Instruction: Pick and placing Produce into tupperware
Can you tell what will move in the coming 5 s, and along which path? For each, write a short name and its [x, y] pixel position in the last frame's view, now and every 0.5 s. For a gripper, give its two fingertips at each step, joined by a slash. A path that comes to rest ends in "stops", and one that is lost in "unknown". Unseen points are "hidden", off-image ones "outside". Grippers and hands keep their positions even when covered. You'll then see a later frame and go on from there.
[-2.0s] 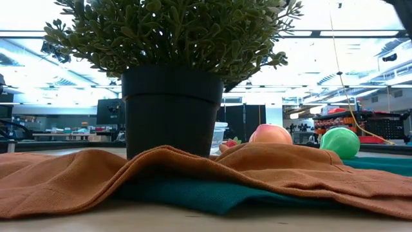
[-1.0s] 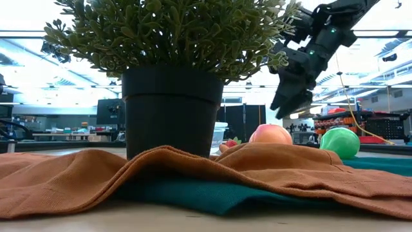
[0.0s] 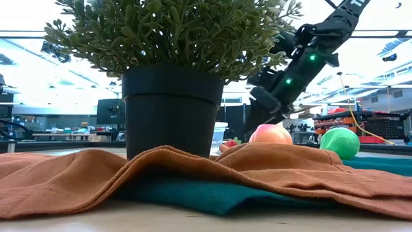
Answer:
red strawberry: [232, 145] [232, 145] [232, 145] hidden hidden hidden hidden hidden hidden [232, 93] hidden
robot's right gripper: [245, 132]/[256, 131] [236, 136]/[249, 135] [225, 143]/[239, 142] [223, 152]/[238, 150] [225, 151]/[237, 151] [228, 151]/[235, 151] [229, 150]/[234, 150] [233, 148]/[236, 148] [239, 108]/[243, 109] [219, 94]/[222, 95] [192, 99]/[195, 101]

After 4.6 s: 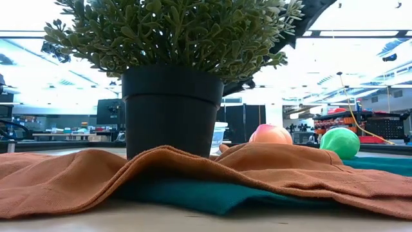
robot's right gripper: [212, 95]/[215, 97] [189, 101]/[192, 102] [185, 110]/[188, 111] [188, 127]/[191, 127] [189, 133]/[192, 133] [189, 133]/[192, 134] [189, 133]/[192, 134] [194, 139]/[197, 139] [190, 138]/[196, 138] [193, 102]/[200, 105] [241, 74]/[244, 78]

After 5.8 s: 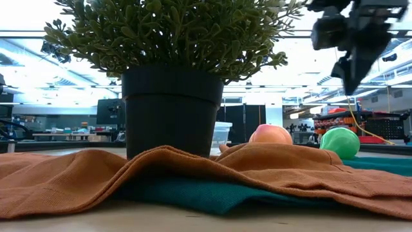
green pear: [340, 144] [340, 144] [340, 144] [340, 144] [340, 144] [341, 144] [339, 143] [331, 129] [313, 104] [267, 89] [230, 101]
robot's right gripper: [357, 82]/[349, 93] [372, 107]/[346, 116] [358, 130]/[327, 132] [353, 140]/[322, 142] [352, 143]/[325, 145] [347, 144]/[328, 145] [345, 143]/[329, 145] [336, 127]/[321, 129] [315, 103]/[304, 107] [271, 84]/[268, 88] [230, 98]/[230, 101]

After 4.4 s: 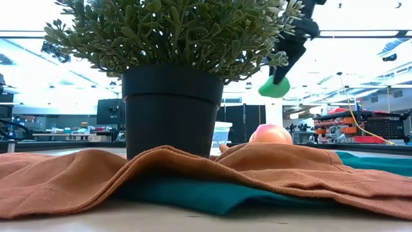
green pear: [275, 87] [238, 99] [218, 102] hidden hidden hidden hidden hidden hidden hidden hidden
robot's right gripper: [276, 85]/[272, 89] [237, 95]/[237, 97] [203, 96]/[205, 99] [184, 112]/[187, 115] [175, 119]/[179, 122] [176, 122]/[180, 124] [175, 128]/[179, 130] [174, 127]/[179, 129] [176, 128]/[181, 129] [174, 130]/[179, 131] [177, 131]/[182, 133]

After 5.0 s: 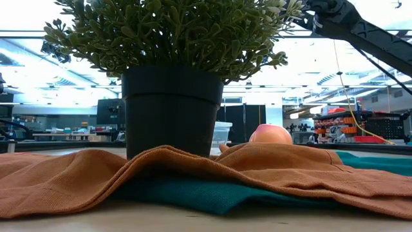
robot's right gripper: [177, 131]/[182, 133] [184, 135]/[189, 136] [188, 137]/[194, 138] [183, 115]/[190, 117] [221, 75]/[223, 81] [295, 66]/[298, 75] [355, 77]/[347, 95] [335, 105]/[313, 115] [311, 116]/[277, 121] [311, 122]/[268, 127] [290, 146]/[256, 144]

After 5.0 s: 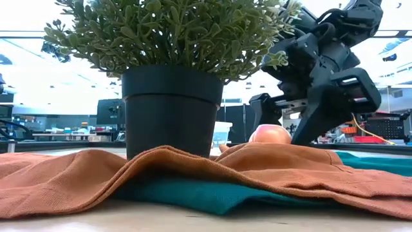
pink-orange peach: [271, 142] [272, 142] [274, 142] [275, 142] [277, 142] [268, 129] [254, 107] [241, 84] hidden hidden hidden
robot's right gripper: [290, 146]/[256, 144] [287, 137]/[253, 139] [292, 134]/[258, 138] [289, 135]/[259, 138] [284, 136]/[263, 138] [281, 136]/[262, 138] [278, 124]/[261, 126] [251, 81]/[244, 84] [211, 64]/[212, 67] [183, 81]/[186, 85] [176, 108]/[179, 110]

